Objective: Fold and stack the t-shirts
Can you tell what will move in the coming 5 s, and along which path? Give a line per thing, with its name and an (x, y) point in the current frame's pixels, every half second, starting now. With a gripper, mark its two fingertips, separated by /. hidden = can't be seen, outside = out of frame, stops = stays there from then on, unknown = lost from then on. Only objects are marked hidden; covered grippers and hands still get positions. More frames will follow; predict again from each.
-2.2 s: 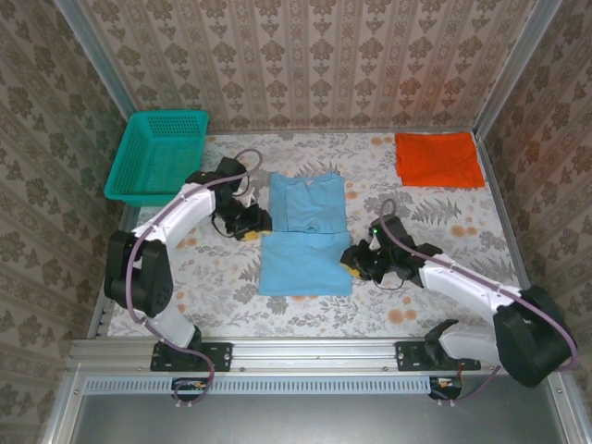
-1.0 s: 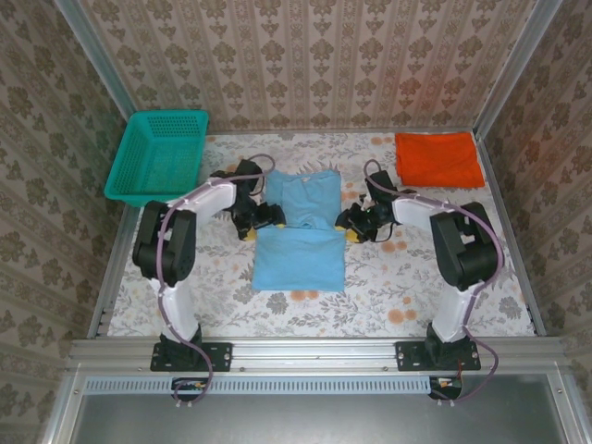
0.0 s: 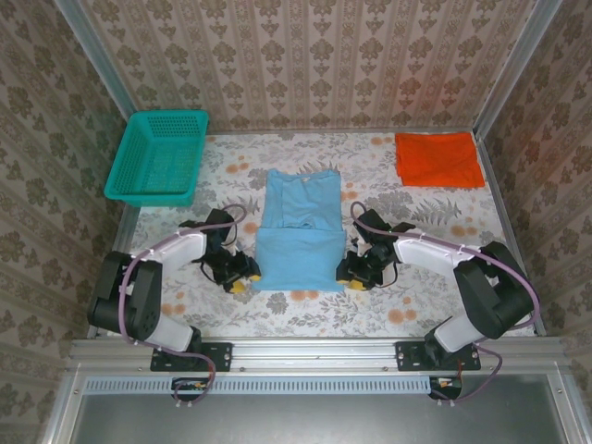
light blue t-shirt: (301, 233) (301, 233) (301, 233) (302, 232) (307, 243) (311, 250) (313, 230) (311, 216) (310, 209) (308, 212) (306, 229)
robot's left gripper: (244, 288)/(257, 280) (249, 287)/(257, 282) (250, 287)/(256, 283) (258, 282)/(258, 282) (257, 299)/(257, 299) (262, 289)/(262, 289) (280, 218)/(280, 218) (274, 179)/(280, 170) (270, 171)/(281, 159) (287, 227)/(296, 221) (280, 266)/(290, 262)
robot's right gripper: (339, 282)/(350, 287) (340, 290)/(349, 293) (338, 289)/(346, 291) (339, 287)/(340, 287) (349, 306)/(350, 306) (352, 305)/(353, 305) (347, 239)/(348, 240) (348, 190)/(352, 196) (349, 179)/(354, 186) (315, 230)/(317, 233) (317, 263)/(319, 265)

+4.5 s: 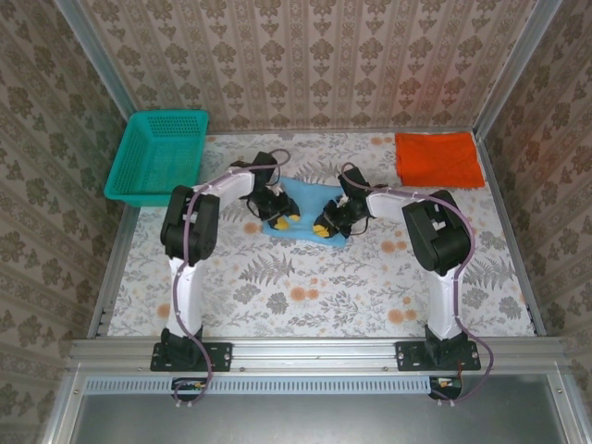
light blue t-shirt: (308, 212) (306, 229) (304, 246) (302, 264) (299, 258) (299, 258) (299, 259) (299, 259) stops
robot's left gripper: (287, 227)/(296, 222) (280, 264)/(290, 261) (274, 252)/(286, 248) (275, 241)/(280, 239) (262, 229)/(280, 219) (292, 256)/(295, 254) (285, 288)/(286, 288) (264, 286)/(267, 286) (261, 274)/(266, 273) (262, 239)/(266, 238) (260, 231)/(271, 227)
robot's right gripper: (315, 230)/(317, 232) (316, 262)/(319, 264) (319, 256)/(327, 261) (319, 234)/(320, 235) (320, 222)/(328, 230) (309, 259)/(310, 259) (302, 285)/(303, 285) (312, 285)/(318, 287) (328, 280)/(334, 283) (333, 282)/(340, 285) (346, 242)/(364, 253)

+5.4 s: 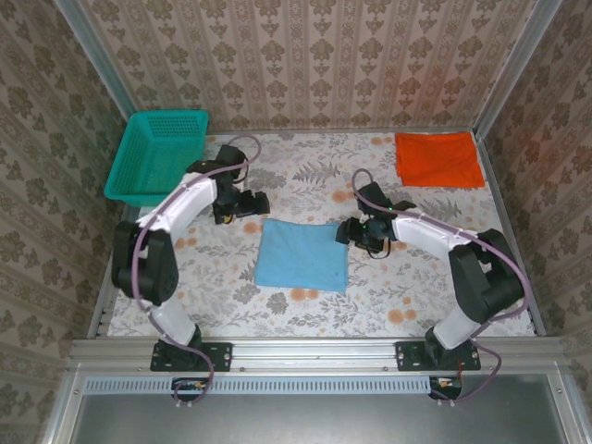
light blue t-shirt: (302, 255) (301, 255) (315, 238) (336, 205) (351, 178) (380, 158) (396, 155) (408, 153) (418, 153) (425, 157) (430, 162)
robot's left gripper: (234, 220)/(263, 214) (217, 215)/(250, 210) (207, 214)/(241, 207) (199, 214)/(233, 206) (194, 217)/(229, 208) (194, 219)/(228, 211) (194, 219)/(227, 212) (194, 219)/(227, 211) (194, 220)/(227, 212) (194, 221)/(228, 213) (199, 220)/(232, 214)
robot's right gripper: (341, 240)/(359, 246) (334, 248)/(345, 249) (337, 231)/(338, 231) (357, 184)/(358, 184) (373, 153)/(374, 153) (400, 132)/(400, 131) (413, 134)/(413, 134) (420, 128)/(420, 128) (435, 128)/(436, 128) (451, 134)/(451, 134) (464, 141)/(472, 143)

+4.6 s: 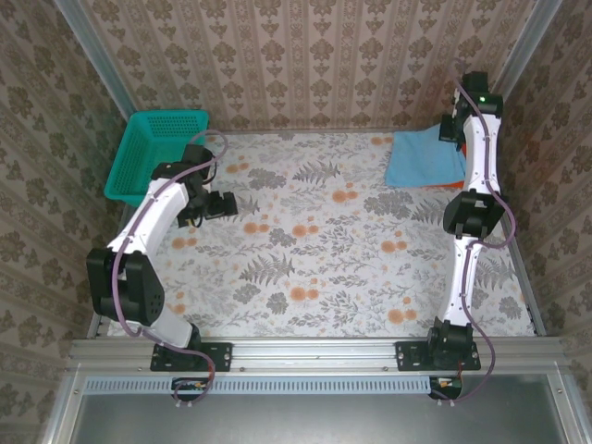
robot's left gripper: (195, 221)/(229, 214) (200, 221)/(233, 214) (202, 218)/(235, 212) (202, 213)/(237, 209) (211, 214)/(245, 211) (207, 194)/(243, 184) (190, 181)/(227, 172) (137, 244)/(173, 230) (163, 235)/(197, 230) (180, 213)/(211, 212) (182, 210)/(213, 210)
robot's right gripper: (453, 138)/(453, 138) (466, 139)/(484, 143) (457, 122)/(489, 132) (408, 120)/(442, 125) (433, 95)/(476, 103) (441, 120)/(486, 130) (422, 242)/(457, 256) (413, 229)/(446, 238) (403, 220)/(436, 224) (406, 203)/(438, 208) (401, 201)/(433, 203)

